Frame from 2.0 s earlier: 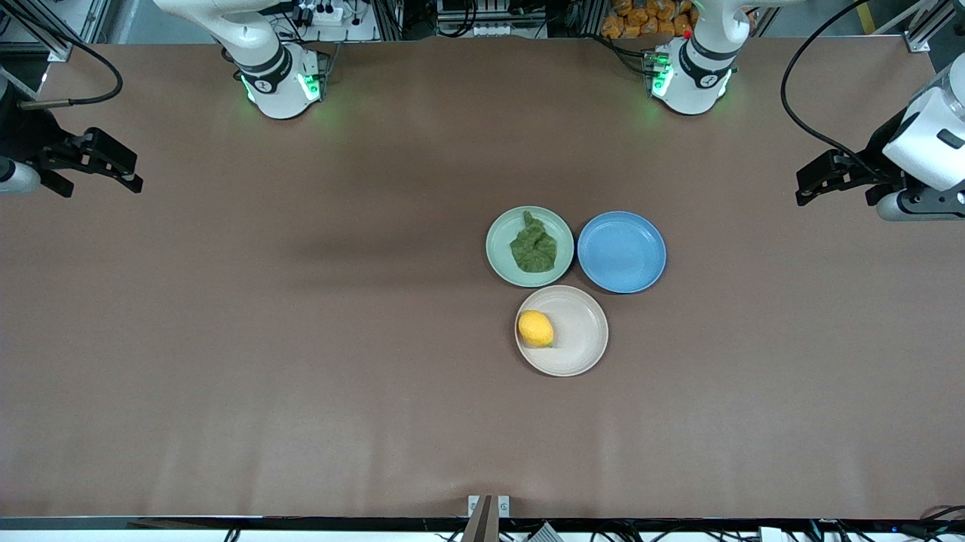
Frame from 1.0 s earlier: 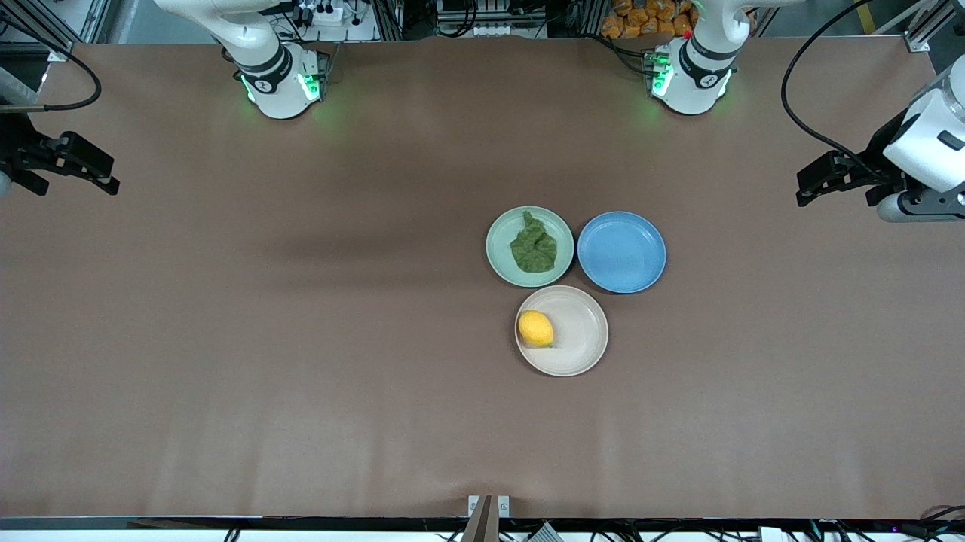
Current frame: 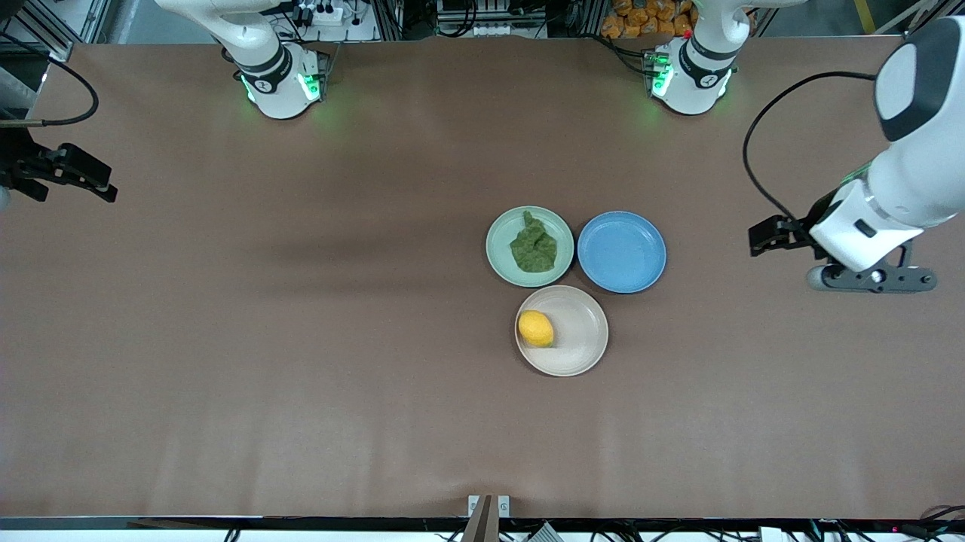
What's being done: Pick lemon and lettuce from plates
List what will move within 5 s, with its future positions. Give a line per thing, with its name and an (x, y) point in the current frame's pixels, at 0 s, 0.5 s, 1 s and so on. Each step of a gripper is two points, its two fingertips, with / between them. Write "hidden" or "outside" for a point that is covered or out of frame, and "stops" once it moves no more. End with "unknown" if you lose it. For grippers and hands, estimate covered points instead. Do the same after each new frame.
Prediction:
yellow lemon: (535, 328) (535, 328) (535, 328) (535, 328) (535, 328) (535, 328) (535, 328) (535, 328) (531, 331) (540, 343) (559, 345)
robot's left gripper: (754, 252)/(812, 254) (689, 295)/(737, 292) (628, 319)/(672, 311) (582, 340)/(621, 326) (543, 341)/(578, 323) (532, 336)/(566, 319) (522, 337)/(555, 319) (521, 343)/(553, 325) (522, 342)/(544, 330) (530, 355)/(552, 342) (552, 358)/(574, 343)
robot's right gripper: (49, 195)/(112, 196) (66, 200)/(128, 199) (81, 202)/(143, 200) (89, 205)/(150, 203) (109, 212)/(168, 208) (114, 212)/(174, 207) (122, 212)/(182, 206) (126, 214)/(186, 206) (124, 213)/(185, 206) (124, 212)/(185, 205) (143, 209)/(204, 202)

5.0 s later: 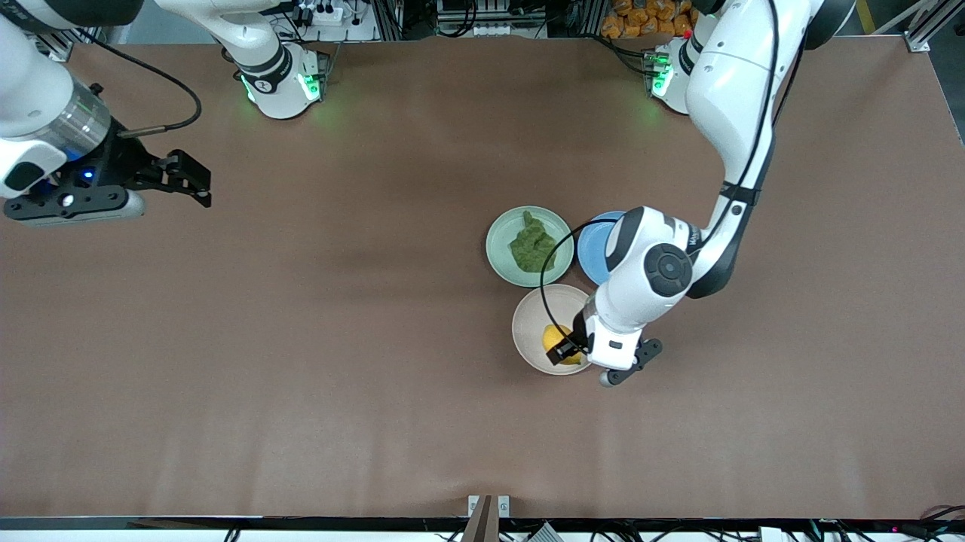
yellow lemon: (561, 345) (596, 337) (623, 330) (649, 322) (675, 316) (697, 317) (713, 318) hidden hidden (741, 316) (743, 316)
robot's left gripper: (554, 358)/(577, 343) (588, 352)/(611, 335) (622, 345)/(647, 329) (645, 333)/(670, 319) (667, 327)/(692, 315) (698, 326)/(723, 316) (710, 329)/(736, 321) (709, 331)/(747, 321) (709, 325)/(747, 313) (705, 300)/(744, 288) (709, 273)/(748, 261)
robot's right gripper: (146, 209)/(208, 202) (172, 204)/(233, 197) (238, 193)/(296, 189) (348, 195)/(401, 199) (415, 199)/(463, 208) (457, 200)/(501, 212) (492, 211)/(530, 225) (504, 228)/(540, 242) (516, 244)/(534, 251) stops

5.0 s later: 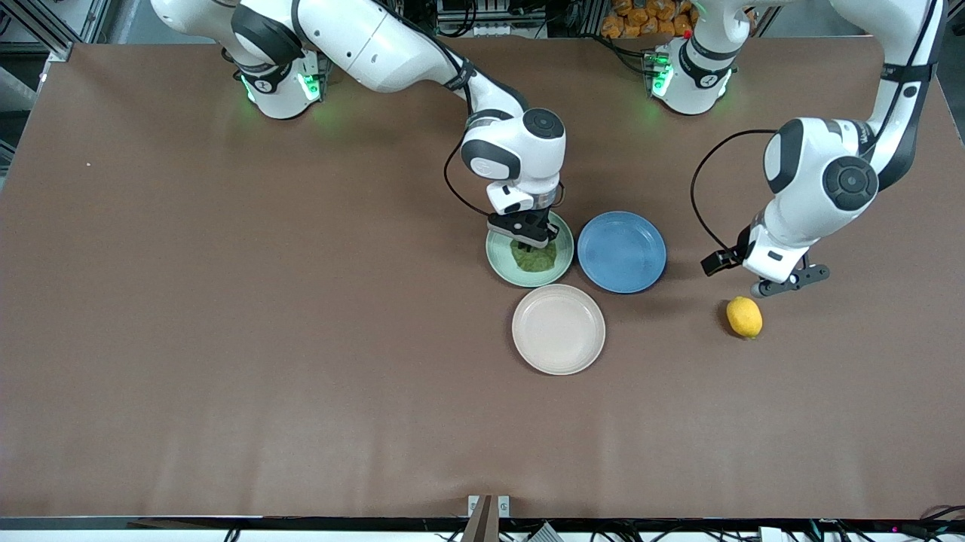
green lettuce leaf: (532, 245) (531, 247) (518, 256) (456, 259) (339, 260) (259, 268) (243, 286) (259, 306) stops
robot's left gripper: (709, 271)/(749, 259) (708, 252)/(748, 241) (751, 252)/(798, 243) (787, 235)/(840, 226) (815, 221)/(873, 211) (816, 225)/(875, 217) (823, 228)/(882, 218) (809, 221)/(873, 223) (825, 218)/(891, 221) (818, 218)/(884, 224) (818, 213)/(884, 221)
robot's right gripper: (520, 247)/(528, 250) (520, 250)/(524, 251) (510, 255)/(510, 255) (469, 251)/(470, 251) (317, 260)/(318, 260) (239, 275)/(240, 275) (228, 290)/(229, 290) (220, 296)/(239, 300) (184, 284)/(230, 292) (151, 267)/(205, 271) (101, 233)/(161, 232)

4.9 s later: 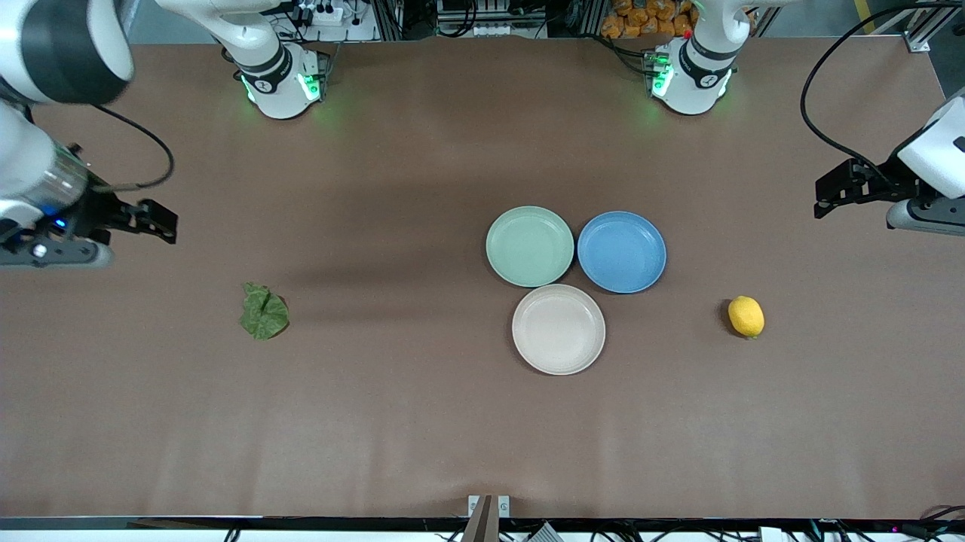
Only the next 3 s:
robot's right gripper: (108, 237)/(168, 236) (42, 203)/(110, 201) (28, 200)/(97, 199) (14, 197)/(84, 196) (7, 194)/(77, 193) (4, 191)/(75, 190) (13, 188)/(83, 186)

